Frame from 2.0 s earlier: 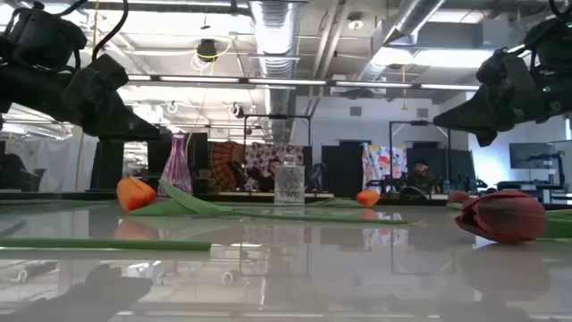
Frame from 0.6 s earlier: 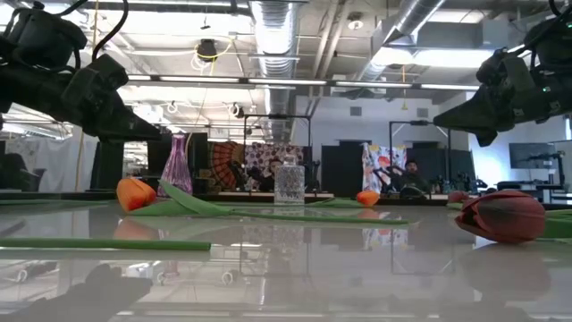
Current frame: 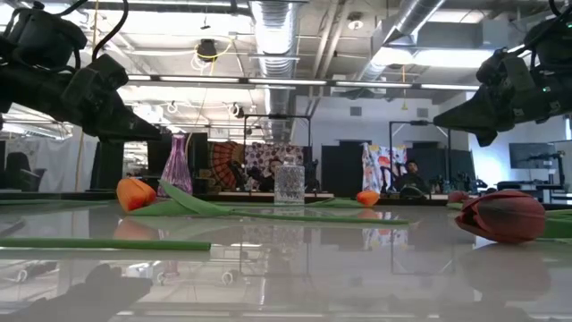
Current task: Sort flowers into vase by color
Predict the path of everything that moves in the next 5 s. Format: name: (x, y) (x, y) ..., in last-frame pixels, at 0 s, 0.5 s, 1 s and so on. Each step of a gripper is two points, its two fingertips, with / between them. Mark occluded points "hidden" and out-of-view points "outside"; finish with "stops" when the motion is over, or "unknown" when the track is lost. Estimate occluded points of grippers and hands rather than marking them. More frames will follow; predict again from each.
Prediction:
red tulip: (493, 202) (493, 202) (493, 202) (493, 202) (493, 202) (493, 202) (493, 202) (493, 202) (493, 202) (493, 202) (469, 190)
robot's left gripper: (159, 137)/(158, 134) (159, 135)/(158, 132) (166, 123)/(166, 116) (188, 82)/(185, 76) (225, 93)/(222, 89) (242, 89)/(240, 86) (238, 101)/(236, 98) (233, 116)/(231, 113) stops
robot's right gripper: (434, 123)/(433, 125) (434, 123)/(433, 125) (434, 125)/(433, 125) (435, 50)/(434, 52) (441, 21)/(439, 25) (449, 114)/(449, 117) (489, 154)/(491, 156) (533, 193)/(537, 194) (537, 211)/(545, 209) (538, 221)/(545, 219) (523, 213)/(524, 213)

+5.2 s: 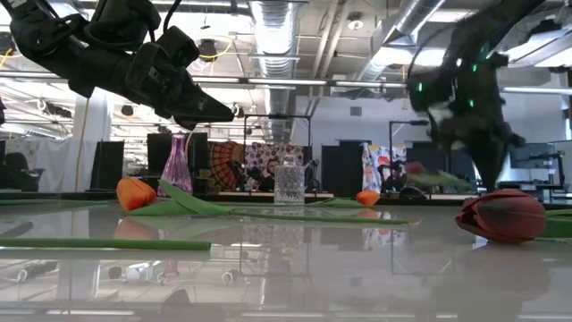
red tulip: (452, 182) (368, 66) (312, 61) (256, 55) (221, 54) (218, 59) (214, 70) (209, 83) (208, 94) (205, 101) (201, 106)
robot's left gripper: (232, 118)/(230, 115) (233, 120)/(232, 118) (232, 124)/(231, 121) (160, 139)/(164, 139) (139, 138)/(144, 139) stops
robot's right gripper: (484, 183)/(484, 183) (367, 79)/(367, 79) (290, 33)/(290, 33) (234, 54)/(234, 55) (206, 58)/(206, 58) (206, 64)/(206, 64) (209, 74)/(210, 75) (203, 86)/(203, 86) (207, 97)/(209, 99) (238, 99)/(247, 108) (319, 88)/(324, 101)

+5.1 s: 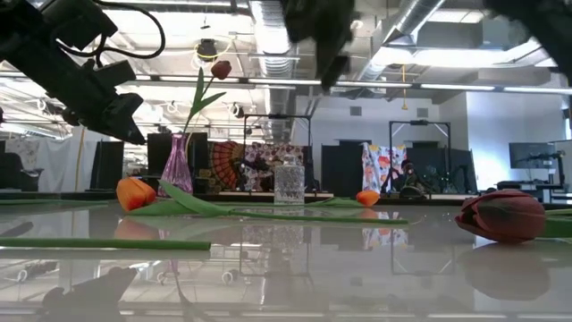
red tulip: (513, 217) (513, 217) (513, 217) (502, 170) (483, 90) (465, 11) hidden hidden hidden hidden (207, 31)
yellow tulip: hidden hidden hidden hidden hidden (484, 80) (422, 137) (359, 194) (351, 210) stops
robot's left gripper: (141, 140)/(145, 141) (162, 139)/(165, 139) (192, 109)/(193, 106) (204, 117)/(205, 115) (206, 123)/(207, 121) (206, 122)/(207, 120) (206, 122)/(207, 120) (206, 122)/(207, 120) (206, 122)/(206, 120) (203, 124)/(203, 122) (172, 92)/(171, 89)
robot's right gripper: (331, 71)/(335, 87) outside/(562, 94) outside outside outside outside outside outside outside (272, 15)/(273, 15) (216, 40)/(216, 40)

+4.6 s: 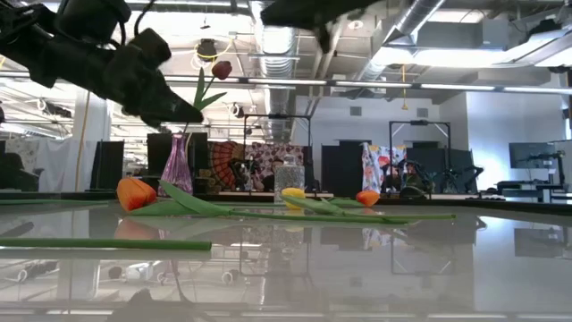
red tulip: hidden (207, 31) (188, 45) (197, 52) (195, 54) (197, 64) (195, 75) (193, 85) (195, 96) (196, 102) (196, 103)
robot's left gripper: (202, 116)/(201, 113) (164, 98)/(164, 96) (151, 93)/(153, 93) (152, 88)/(154, 89) (152, 88)/(154, 89) (151, 92)/(153, 92) (151, 92)/(153, 92) (151, 92)/(153, 92) (151, 92)/(153, 92) (157, 86)/(158, 85) (148, 75)/(143, 66)
robot's right gripper: (257, 22)/(257, 23) (204, 37)/(204, 38) (190, 54)/(190, 54) (196, 66)/(196, 66) (195, 71)/(195, 72) (196, 77)/(196, 77) (195, 83)/(197, 83) (193, 88)/(201, 90) (208, 87)/(219, 92) (268, 78)/(275, 85) (344, 41)/(343, 57)

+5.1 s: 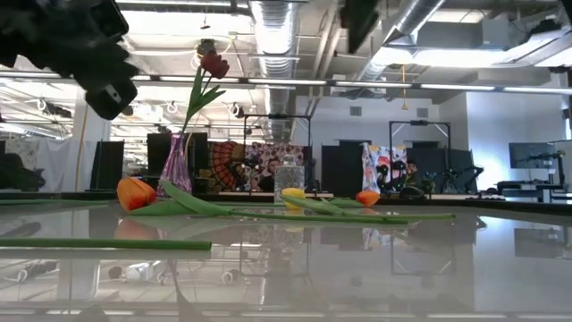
tulip with long green stem: (104, 244) (104, 244) (104, 244) (104, 244) (104, 244) (106, 202) (113, 160) (123, 135) (125, 129) (103, 130) hidden
robot's left gripper: (131, 68)/(123, 56) outside outside outside outside outside (119, 137)/(119, 137) (155, 137)/(155, 137) (166, 138)/(166, 138) (208, 58)/(207, 55) outside
robot's right gripper: (361, 35)/(358, 53) (470, 12)/(442, 44) outside/(486, 30) outside/(487, 29) outside/(475, 33) (475, 12)/(425, 53) (387, 9)/(351, 31) (297, 144)/(289, 126) (311, 162)/(311, 161) (348, 175)/(347, 175) outside

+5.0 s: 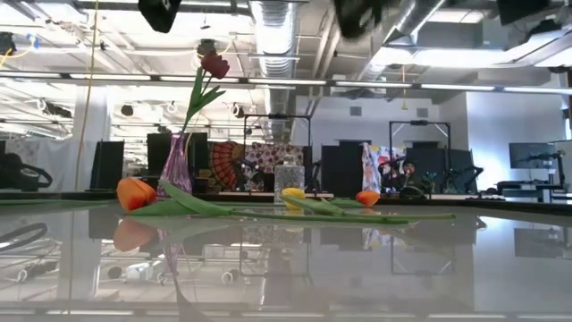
tulip with long green stem: hidden hidden hidden hidden hidden hidden hidden hidden (195, 38) (183, 46) (188, 54)
robot's left gripper: outside outside outside outside outside outside outside outside outside (189, 39)/(189, 39) (190, 58)/(190, 58)
robot's right gripper: outside outside outside outside outside outside outside outside (267, 65)/(265, 79) (306, 139)/(304, 142) (312, 140)/(309, 144)

